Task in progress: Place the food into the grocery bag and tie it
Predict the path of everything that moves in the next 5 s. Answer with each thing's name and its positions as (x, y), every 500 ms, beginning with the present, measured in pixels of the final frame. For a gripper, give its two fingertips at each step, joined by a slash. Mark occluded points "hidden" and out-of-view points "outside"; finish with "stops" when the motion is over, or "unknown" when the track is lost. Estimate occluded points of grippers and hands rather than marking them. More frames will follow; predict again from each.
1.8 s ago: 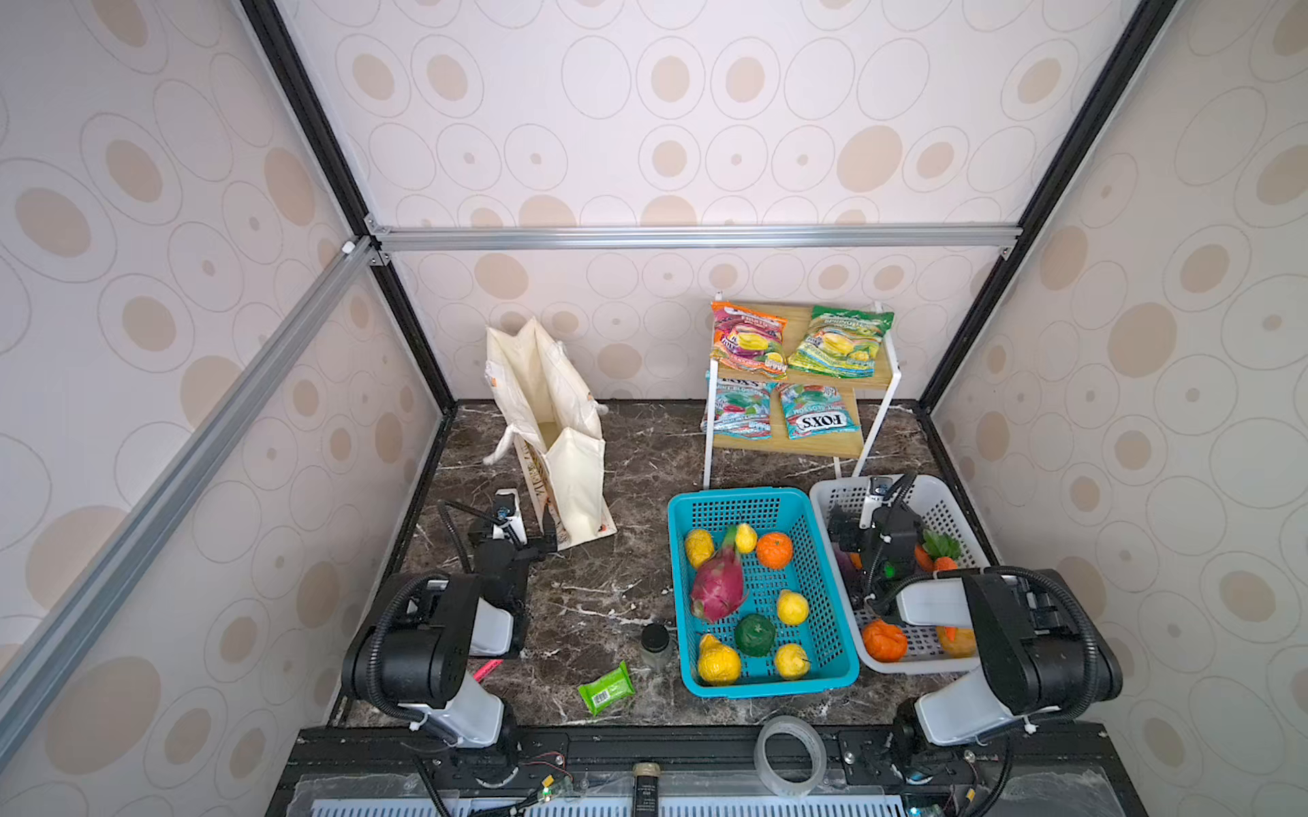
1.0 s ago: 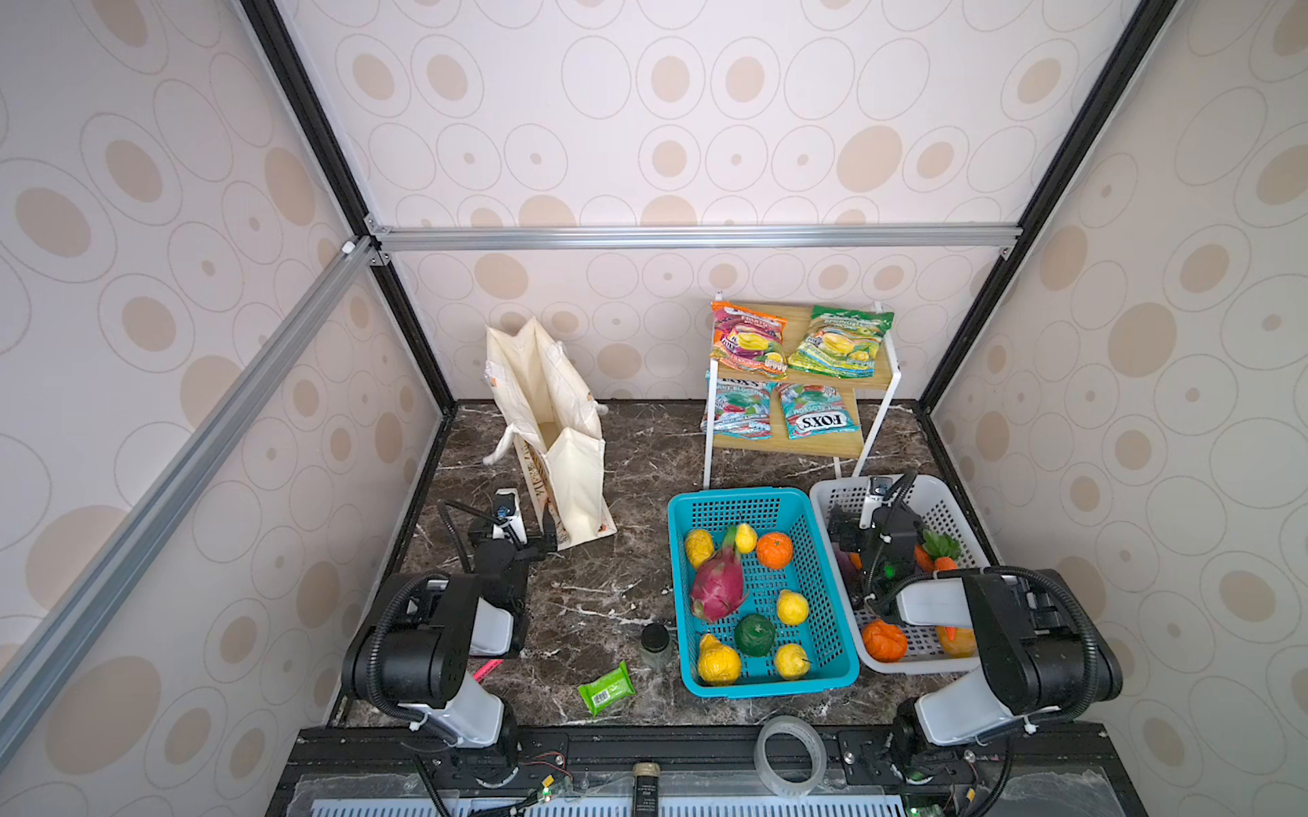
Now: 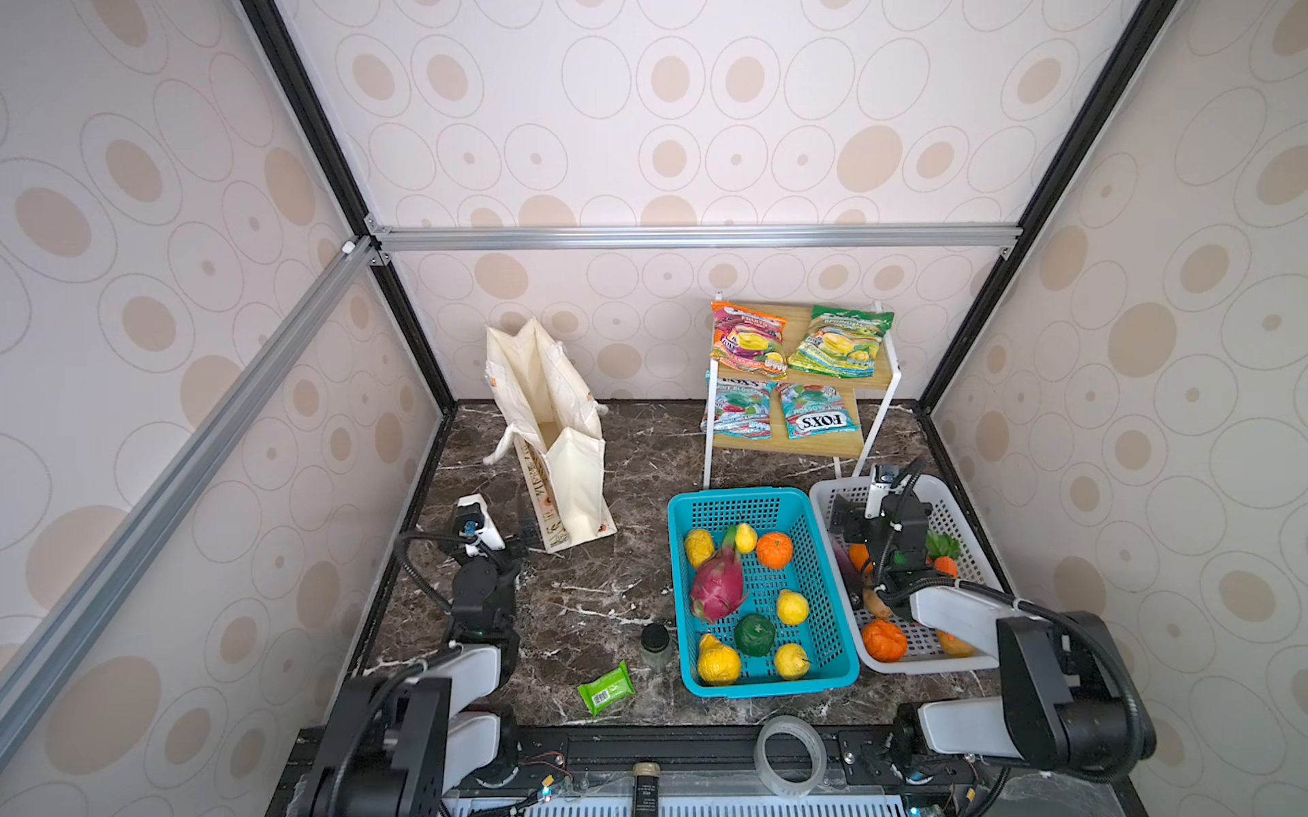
cream cloth grocery bag: (552, 435) (552, 435) (552, 435) (552, 435) (553, 440) (566, 464) (582, 488) (584, 490) (584, 492) (586, 490) (597, 478)
robot's left gripper: (464, 503)/(519, 492) (427, 483)/(472, 460) (486, 382)/(539, 363) (574, 371)/(619, 366) (588, 404)/(594, 404) (607, 450)/(611, 450) (601, 454)/(646, 463) (505, 429)/(546, 424) (525, 456)/(556, 454) (543, 465)/(544, 465) (497, 452)/(498, 452)
robot's right gripper: (840, 496)/(891, 499) (813, 469)/(855, 468) (748, 477)/(787, 466) (728, 491)/(770, 474) (734, 490)/(777, 472) (733, 490)/(777, 474) (717, 489)/(760, 476) (650, 471)/(694, 455) (616, 464)/(660, 453) (612, 458)/(617, 457) (674, 450)/(674, 450)

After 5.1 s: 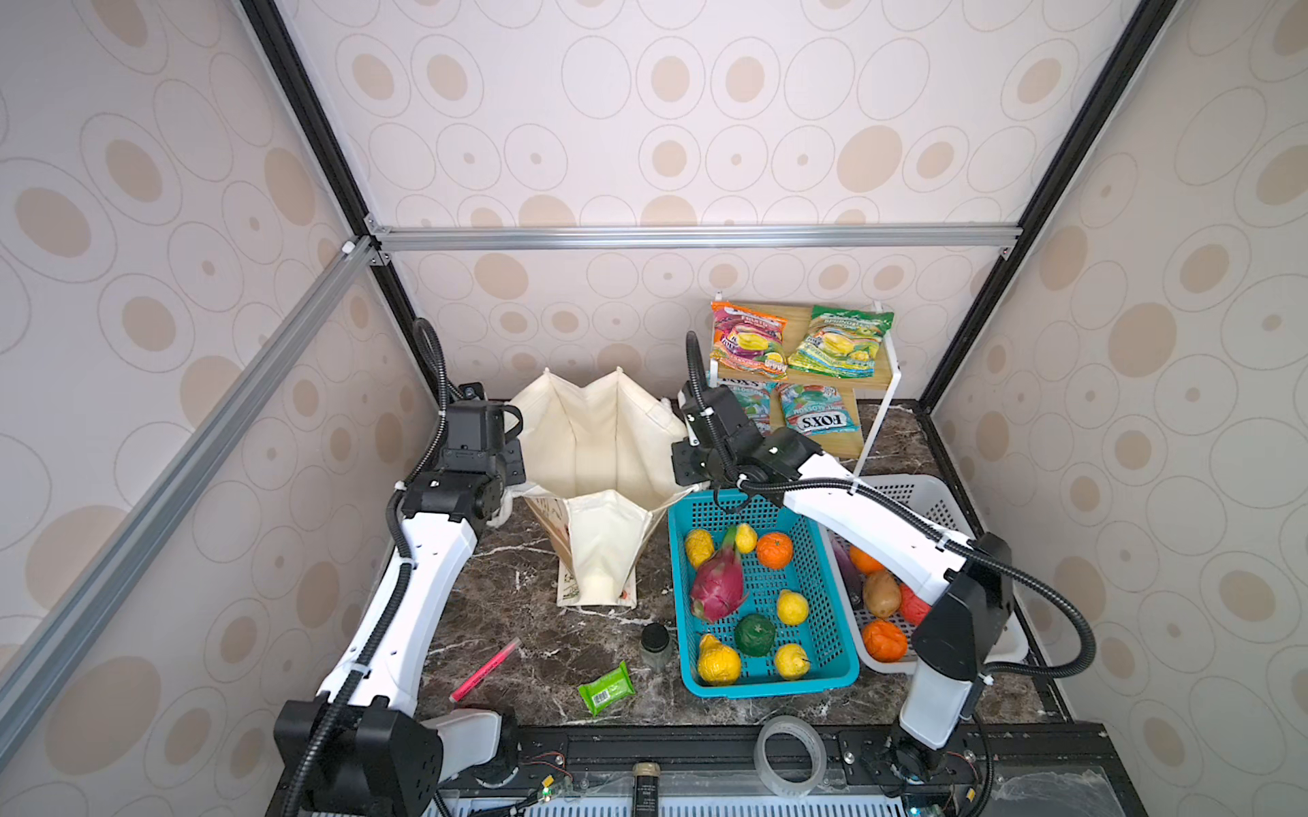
pink dragon fruit: (717, 582) (717, 582) (717, 582) (717, 582) (717, 582) (717, 584) (717, 585) (724, 566) (739, 514) (728, 448) (623, 446)
robot's left gripper: (490, 450)/(491, 450) (519, 473)/(519, 473) (526, 471)/(526, 471) stops
robot's right gripper: (684, 452)/(684, 452) (685, 464)/(686, 464) (670, 461)/(720, 452) (758, 484)/(813, 473) (743, 549)/(792, 550) (706, 568)/(750, 573) (698, 575)/(742, 582) (696, 579)/(733, 585) (721, 553)/(760, 556) (705, 448)/(747, 443) (588, 455)/(626, 440)

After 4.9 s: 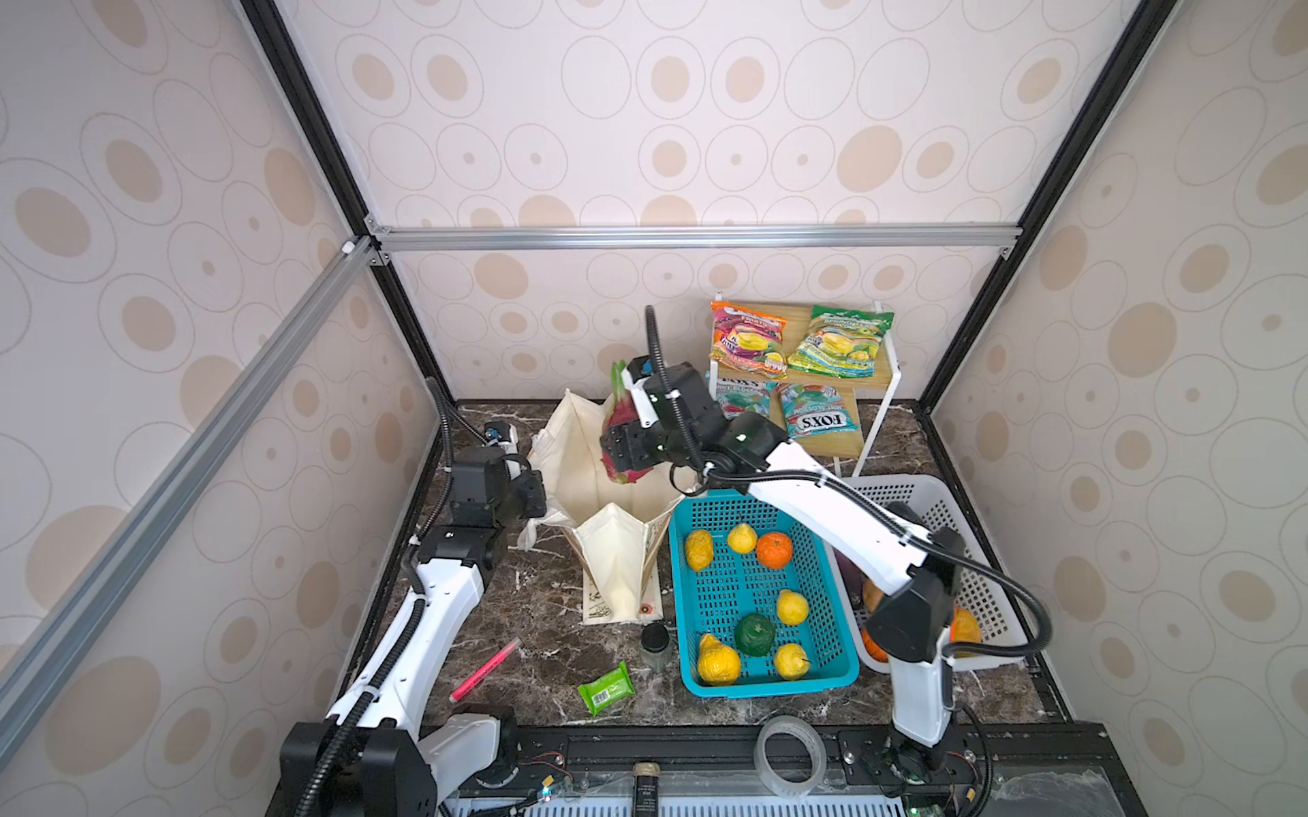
pink dragon fruit: (625, 435) (611, 488) (613, 505) stops
robot's right gripper: (603, 441)/(642, 427) (588, 499)/(622, 482) (594, 525)/(627, 509) (588, 518)/(631, 498) (587, 457)/(641, 440) (686, 458)/(743, 452) (716, 503)/(770, 502) (738, 549)/(783, 553) (731, 606)/(776, 605) (733, 626)/(773, 627) (734, 624)/(766, 625)

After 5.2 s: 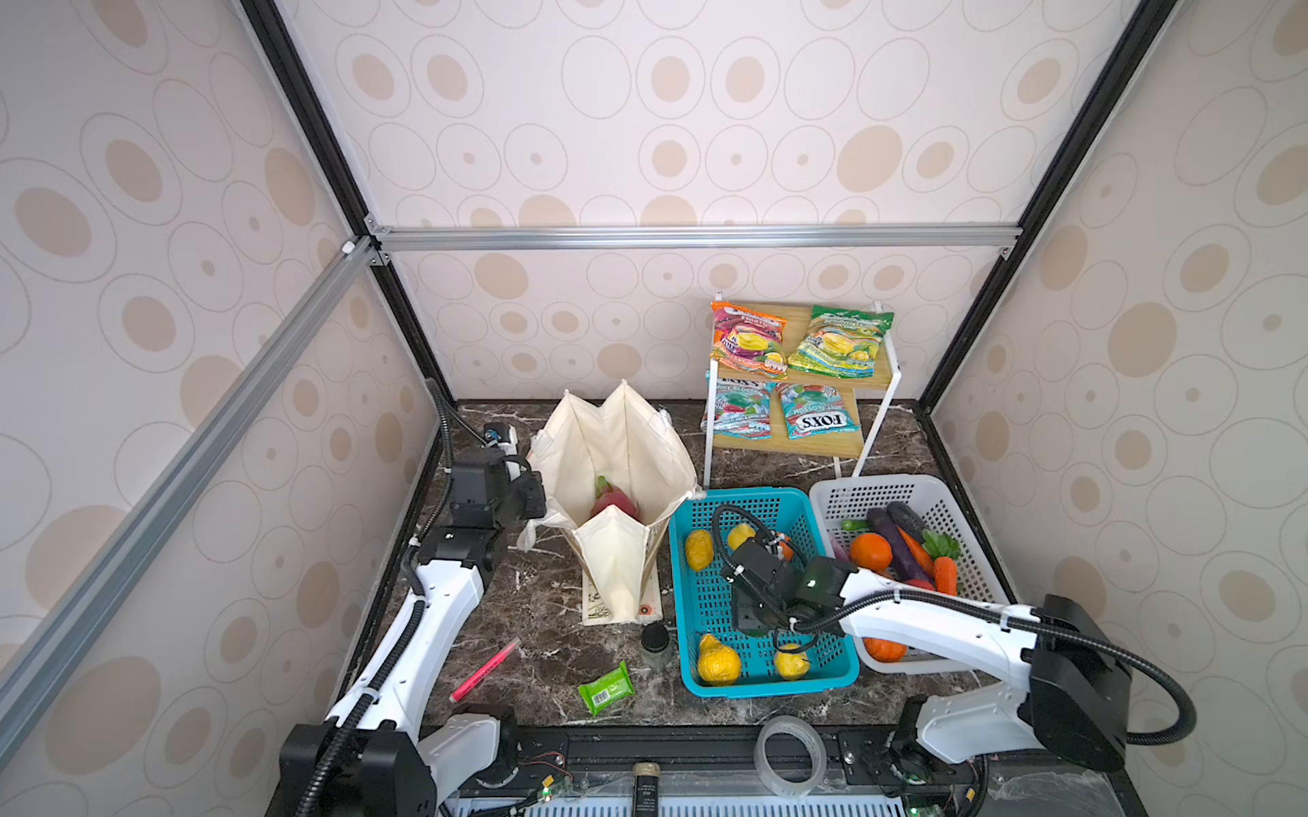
dark green round fruit: (754, 613) (734, 524) (663, 474) (621, 501) hidden hidden hidden hidden hidden hidden hidden
robot's right gripper: (736, 606)/(768, 607) (725, 513)/(758, 511) (636, 448)/(669, 444) (601, 513)/(630, 506) (592, 527)/(619, 522) (582, 523)/(629, 513) (589, 475)/(643, 459) (718, 516)/(771, 489) (756, 557)/(813, 538) (729, 610)/(780, 598) (704, 639)/(751, 637)

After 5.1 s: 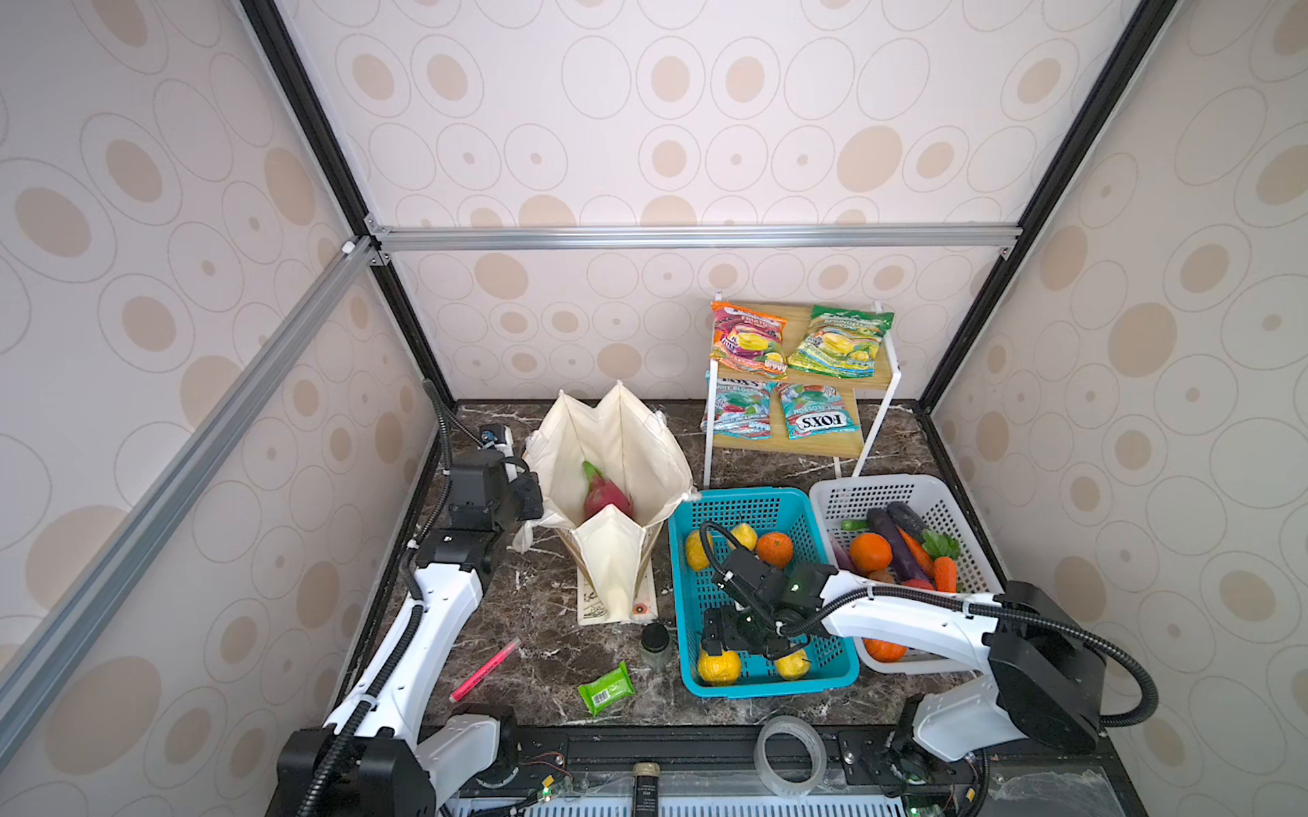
large yellow pear: (717, 662) (737, 662) (734, 664) (732, 664) (735, 631) (740, 593) (744, 600) (751, 582) (751, 463) (705, 442) (649, 448)
robot's right gripper: (705, 644)/(750, 643) (718, 642)/(753, 644) (719, 636)/(761, 637) (706, 650)/(743, 651) (718, 635)/(749, 635) (721, 581)/(752, 578) (720, 599)/(758, 595) (732, 587)/(766, 584) (733, 460)/(770, 458) (672, 456)/(705, 452) (610, 464)/(642, 456)

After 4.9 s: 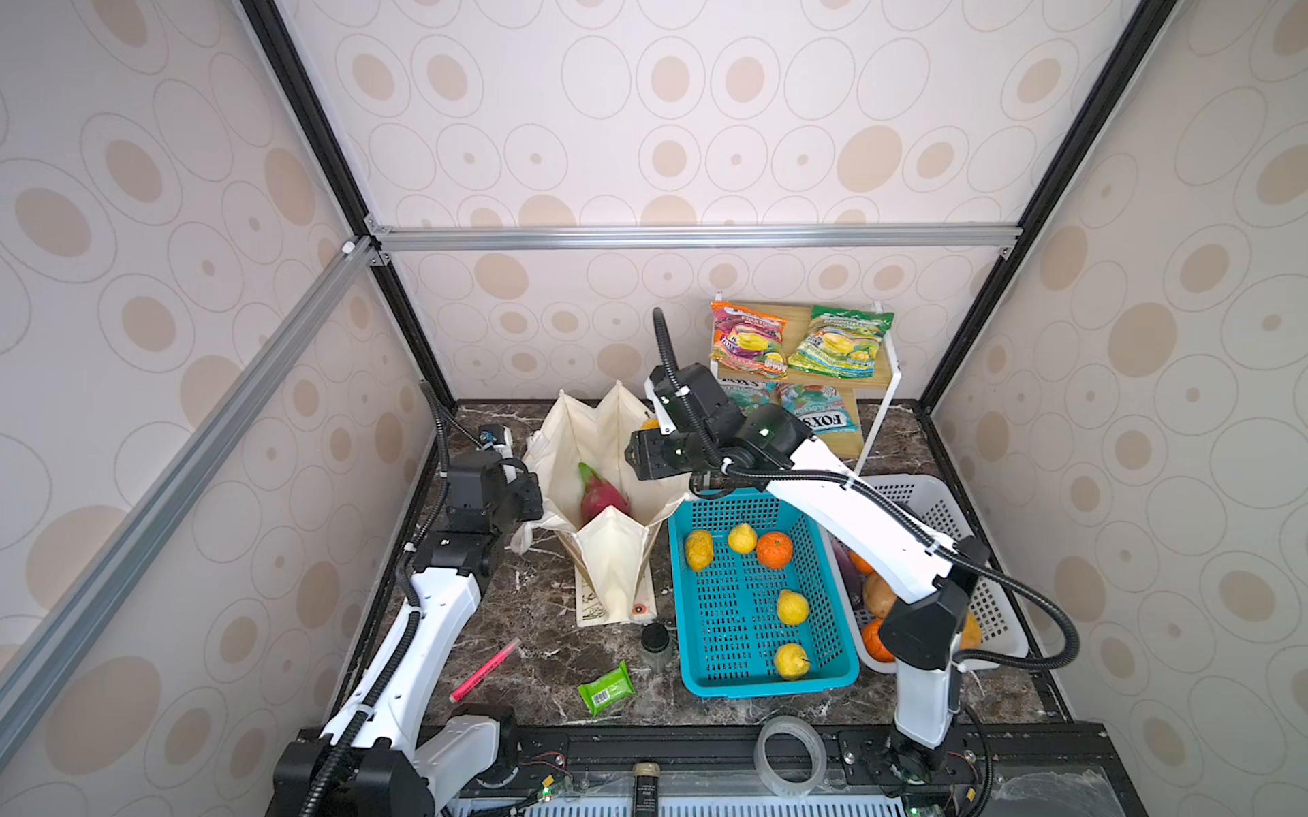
large yellow pear: (654, 437) (636, 477) (630, 511) (634, 522) (636, 523) (630, 518) stops
robot's left gripper: (524, 476)/(524, 476) (524, 476)/(525, 476) (525, 476)/(525, 476) (525, 476)/(525, 476) (525, 476)/(525, 476) (523, 462)/(523, 462) (506, 457)/(506, 457) (513, 471)/(513, 471) stops
robot's right gripper: (627, 455)/(660, 449) (605, 509)/(635, 499) (596, 525)/(642, 506) (605, 478)/(659, 455) (668, 481)/(698, 471) (649, 474)/(649, 474) (679, 463)/(679, 463) (660, 426)/(714, 414) (753, 353)/(808, 356) (780, 355)/(829, 368) (808, 362)/(850, 380)

